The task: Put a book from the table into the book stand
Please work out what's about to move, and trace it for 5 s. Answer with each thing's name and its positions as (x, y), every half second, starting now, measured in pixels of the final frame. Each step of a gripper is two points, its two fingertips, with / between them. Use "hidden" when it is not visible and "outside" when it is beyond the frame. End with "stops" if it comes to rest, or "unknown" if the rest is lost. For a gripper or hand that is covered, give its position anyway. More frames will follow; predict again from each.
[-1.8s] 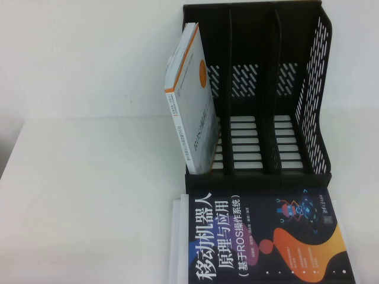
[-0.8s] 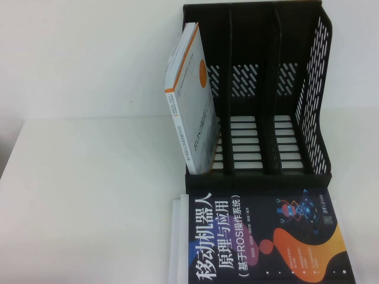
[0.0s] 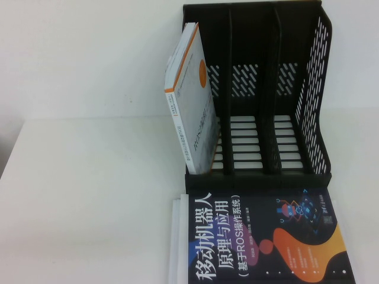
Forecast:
dark book with orange cover graphic: (268, 238) (268, 238) (268, 238) (267, 238) (266, 238) (265, 238) (253, 238) (234, 238) (216, 238) (203, 238) (202, 238)
robot's left gripper: outside outside outside (59, 195)/(59, 195) (108, 213)/(108, 213) (132, 219)/(132, 219) (132, 219)/(132, 219) (90, 209)/(90, 209) (97, 212)/(107, 202) (118, 233)/(130, 213) (130, 245)/(138, 223)
robot's right gripper: outside outside outside outside (374, 246)/(374, 246) (360, 248)/(361, 248) (333, 258)/(333, 258) (318, 250)/(318, 250) (292, 241)/(292, 241) (279, 237)/(280, 236) (279, 237)/(279, 237)

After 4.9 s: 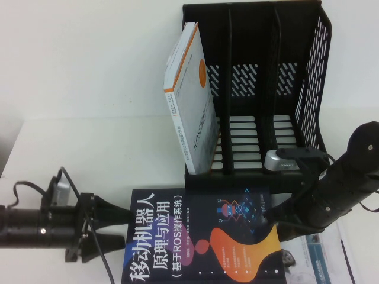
dark book with orange cover graphic: (203, 238) (199, 238) (196, 238) (193, 238) (188, 233) (169, 196) (168, 115) (186, 92) (204, 68) (222, 50) (241, 56)
robot's left gripper: (127, 243)/(136, 221) (136, 242)/(141, 218) (151, 251)/(157, 226) (163, 253)/(169, 233) (161, 250)/(167, 238) (142, 203)/(150, 196) (160, 81)/(167, 80) outside (197, 18)/(205, 16) outside (223, 26)/(230, 22)
robot's right gripper: (279, 237)/(279, 237) (279, 237)/(279, 237) (276, 236)/(276, 236) (268, 234)/(268, 234) (282, 231)/(283, 231) (356, 179)/(356, 179) outside outside outside outside outside

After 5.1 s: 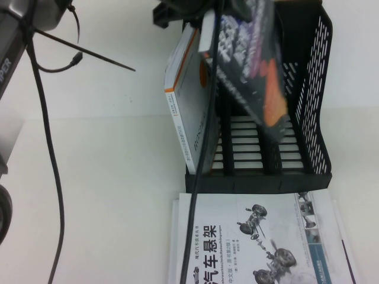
dark book with orange cover graphic: (245, 57) (239, 53) (230, 66) (233, 70) (239, 49) (237, 43) (232, 58) (232, 74) (237, 88) (238, 95) (242, 93)
robot's left gripper: (237, 17)/(244, 12) (231, 4)/outside (214, 33)/(221, 30) (223, 31)/(230, 28) (238, 14)/(246, 10) outside outside (226, 31)/(233, 28) (230, 57)/(237, 54) (233, 60)/(245, 57) (225, 43)/(249, 33)

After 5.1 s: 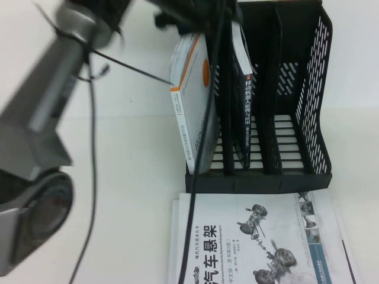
robot's left gripper: (216, 27)/(241, 16) outside outside outside (86, 81)/(87, 81) (92, 128)/(93, 128) (90, 139)/(90, 139) outside outside outside outside

